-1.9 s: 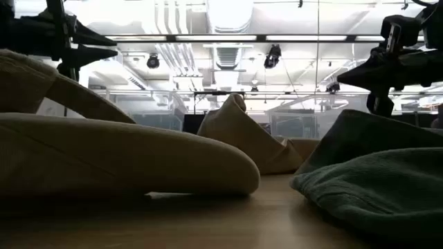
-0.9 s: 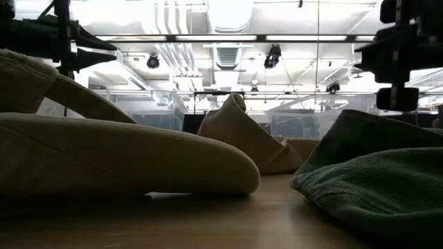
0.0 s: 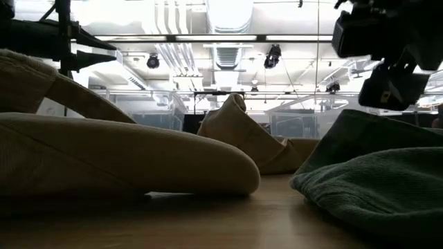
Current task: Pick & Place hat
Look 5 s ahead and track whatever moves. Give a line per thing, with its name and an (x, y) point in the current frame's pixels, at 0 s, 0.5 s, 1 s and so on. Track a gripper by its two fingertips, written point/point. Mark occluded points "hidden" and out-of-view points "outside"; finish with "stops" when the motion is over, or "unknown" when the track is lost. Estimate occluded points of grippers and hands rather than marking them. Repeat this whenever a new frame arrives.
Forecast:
green corduroy cap: (384, 176) (384, 176) (359, 94) (334, 11) (324, 17) (327, 44) (321, 80) (316, 103) (313, 117) (314, 129) (315, 134)
clear plastic bin: (320, 128) (320, 128) (320, 128) (320, 128) (320, 128) (320, 128) (319, 128) (314, 128) (309, 128) stops
robot's right gripper: (433, 75)/(414, 105) outside outside outside (355, 9)/(355, 9) (356, 36)/(356, 36) (338, 70)/(339, 70) (331, 91)/(331, 91) (328, 98)/(329, 98) (321, 90)/(332, 90) (291, 47)/(301, 53)

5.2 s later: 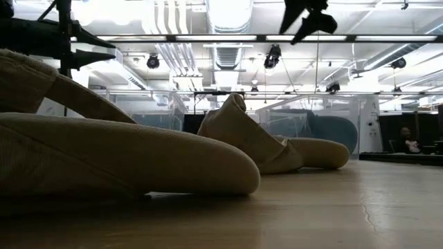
robot's right gripper: (279, 35)/(289, 45) (253, 31)/(263, 45) (235, 65)/(249, 76) (232, 100)/(247, 108) (225, 124)/(242, 129) (232, 133)/(249, 136) (234, 135)/(250, 138) (233, 139)/(249, 143) (227, 143)/(241, 148) (228, 143)/(229, 143) (237, 116)/(237, 116)

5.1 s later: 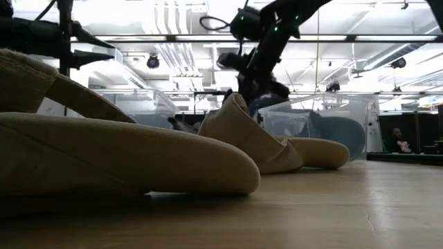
dark green cap: (217, 120) (227, 83) (274, 63) (305, 66) (311, 99) (315, 109) (318, 118) stops
robot's left gripper: (112, 52)/(112, 44) (112, 52)/(112, 44) (112, 52)/(112, 44) (112, 52)/(112, 44) (112, 52)/(112, 44) (112, 52)/(112, 44) (112, 52)/(112, 44) (112, 52)/(112, 44) (112, 35)/(111, 27) (108, 13)/(106, 5) (108, 14)/(106, 5)
robot's right gripper: (237, 109)/(237, 109) (250, 73)/(250, 73) (297, 51)/(297, 51) (322, 54)/(322, 54) (321, 84)/(321, 84) (321, 93)/(323, 92) (318, 80)/(327, 78) (288, 33)/(295, 41) (270, 30)/(272, 43) (257, 93)/(257, 100) (263, 131)/(260, 132)

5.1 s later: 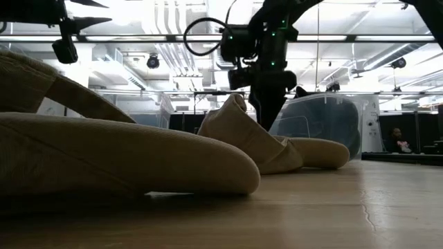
beige cap: (267, 140) (267, 142) (260, 134) (238, 94) (209, 35) (194, 6) (162, 39) (140, 74) (137, 87) (130, 120) (125, 142)
robot's left gripper: (108, 14)/(106, 5) (108, 14)/(106, 6) (107, 15)/(106, 7) (107, 14)/(105, 6) (105, 12)/(103, 3) outside outside stops
robot's right gripper: (263, 135)/(260, 136) (266, 148)/(264, 148) (263, 129)/(263, 130) (264, 78)/(264, 78) (239, 27)/(239, 27) outside (178, 23)/(178, 23) (159, 77)/(159, 77) (164, 83)/(164, 83) (160, 80)/(164, 84) (154, 44)/(163, 57)

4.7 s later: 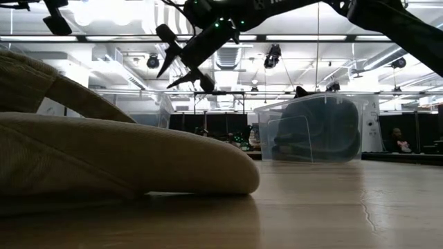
beige corduroy cap: (100, 138) (100, 138) (100, 138) (100, 138) (100, 138) (100, 138) (100, 138) (100, 138) (100, 146) (99, 120) (141, 40)
robot's right gripper: (158, 77)/(166, 86) (154, 33)/(163, 46) (164, 20)/(169, 35) (182, 14)/(186, 31) (179, 32)/(184, 50) (181, 95)/(185, 109) (178, 121)/(183, 134) (174, 126)/(180, 138) (178, 145)/(183, 156) (189, 112)/(189, 113) (244, 33)/(244, 33)

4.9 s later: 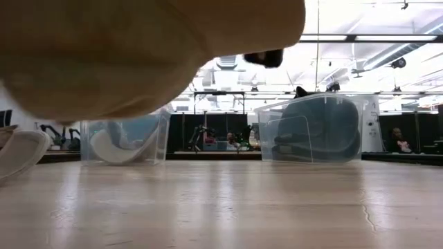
beige corduroy cap: (132, 47) (181, 12) (189, 8) (176, 7) (154, 8) (143, 7) (138, 8) (132, 12) (124, 33) (117, 55) (120, 58)
robot's left gripper: outside outside outside outside outside outside outside (107, 6)/(107, 6) (88, 27)/(88, 27) (91, 39)/(91, 39) (95, 40)/(96, 40)
robot's right gripper: (234, 40)/(234, 40) outside outside outside (188, 3)/(188, 3) outside outside outside outside stops

